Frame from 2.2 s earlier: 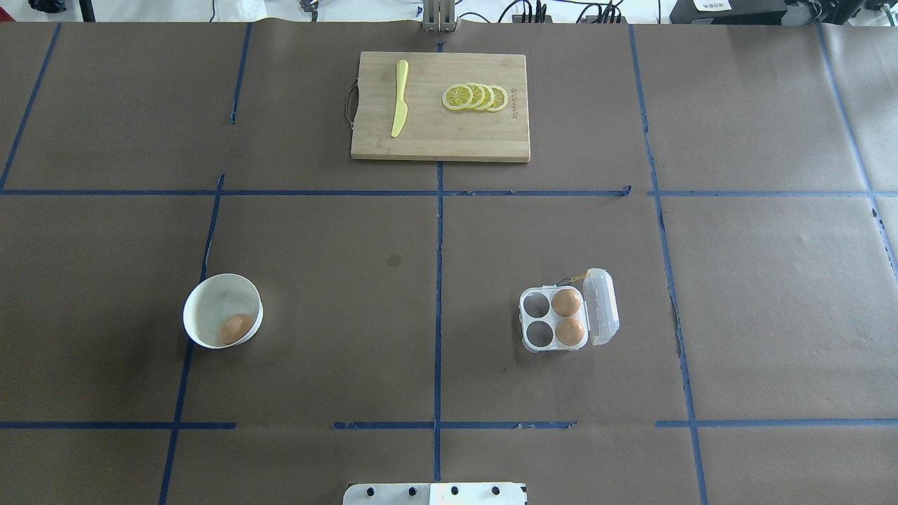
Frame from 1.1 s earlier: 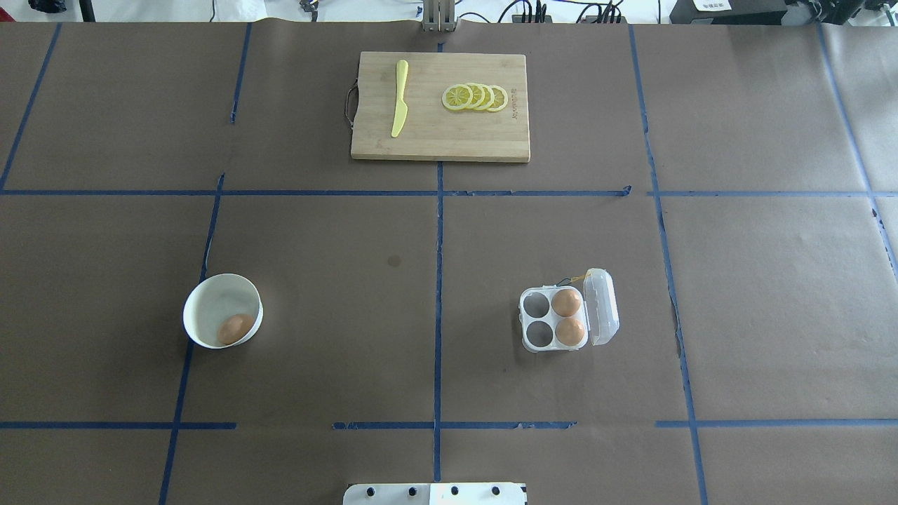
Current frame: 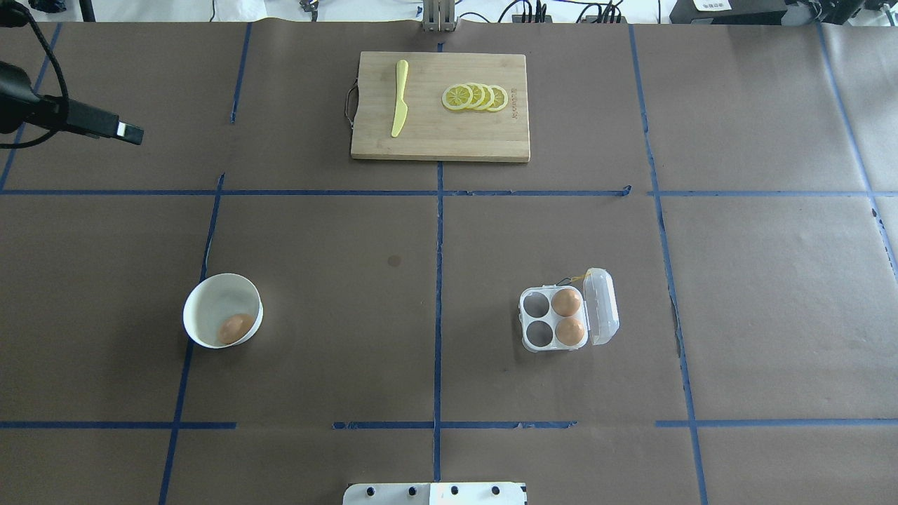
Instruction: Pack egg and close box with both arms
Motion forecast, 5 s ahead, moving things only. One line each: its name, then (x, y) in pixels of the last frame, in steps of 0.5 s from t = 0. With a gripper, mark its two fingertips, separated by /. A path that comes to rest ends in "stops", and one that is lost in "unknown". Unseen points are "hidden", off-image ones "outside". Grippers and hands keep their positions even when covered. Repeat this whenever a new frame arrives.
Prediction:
brown egg: (236, 328) (236, 328) (236, 328) (236, 328) (236, 328) (236, 328) (236, 332) (237, 337) (240, 336) (250, 313) (276, 267)
robot's left gripper: (103, 133)/(142, 139) (148, 216)/(193, 217) (172, 267)/(221, 265) (200, 284)/(245, 282) (201, 294)/(246, 292) (206, 313)/(251, 312) (209, 324)/(254, 324) (213, 332)/(257, 332) (222, 336)/(258, 336) (212, 318)/(250, 317) (255, 265)/(293, 259)

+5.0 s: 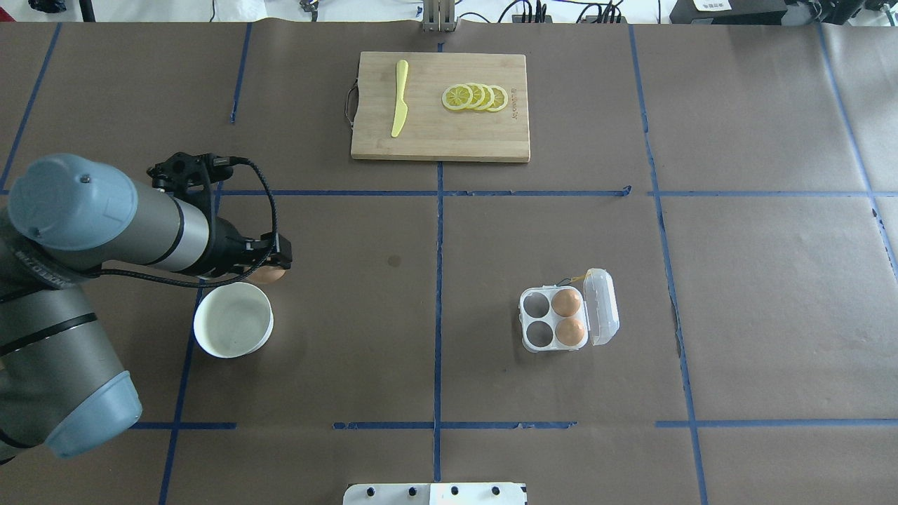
brown egg: (268, 271) (385, 244) (479, 265) (514, 278) (535, 288) (541, 296) stops
robot's left gripper: (247, 269)/(286, 262) (374, 243)/(408, 226) (472, 271)/(502, 255) (516, 276)/(547, 261) (528, 288)/(559, 276) (528, 292)/(564, 279) (516, 274)/(563, 259) (466, 228)/(516, 214) (361, 176)/(415, 165) (271, 95)/(329, 90) (218, 63)/(276, 63)
robot's right gripper: outside outside outside outside outside outside outside outside (805, 176)/(851, 186) (742, 250)/(749, 251) (662, 288)/(662, 288)

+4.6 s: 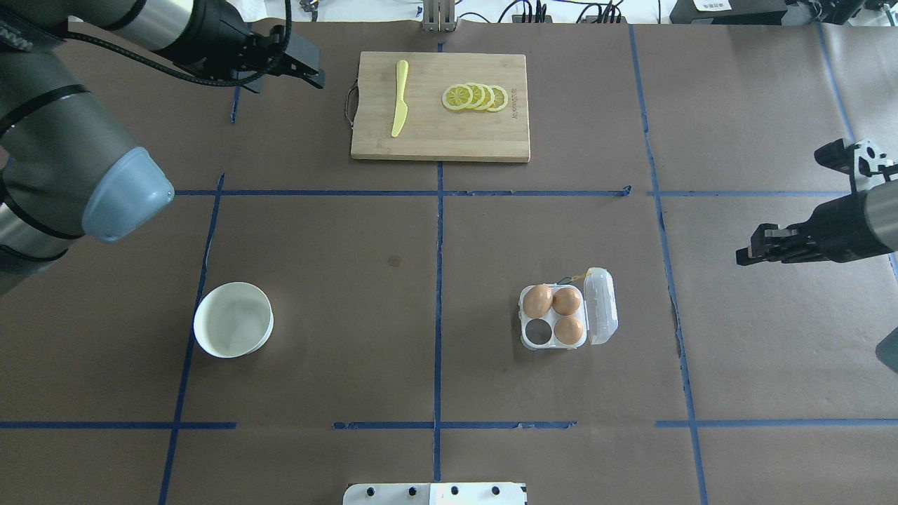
robot's left gripper: (264, 88)/(322, 84) (215, 62)/(273, 62) (197, 62)/(254, 66) (178, 81)/(233, 88) (88, 80)/(141, 100) outside/(45, 116) outside outside outside outside outside
robot's right gripper: (736, 255)/(740, 256) (654, 291)/(654, 291) (577, 317)/(577, 317) (480, 305)/(485, 305) (465, 250)/(510, 260) (563, 175)/(622, 183) (740, 149)/(799, 134) outside outside outside outside

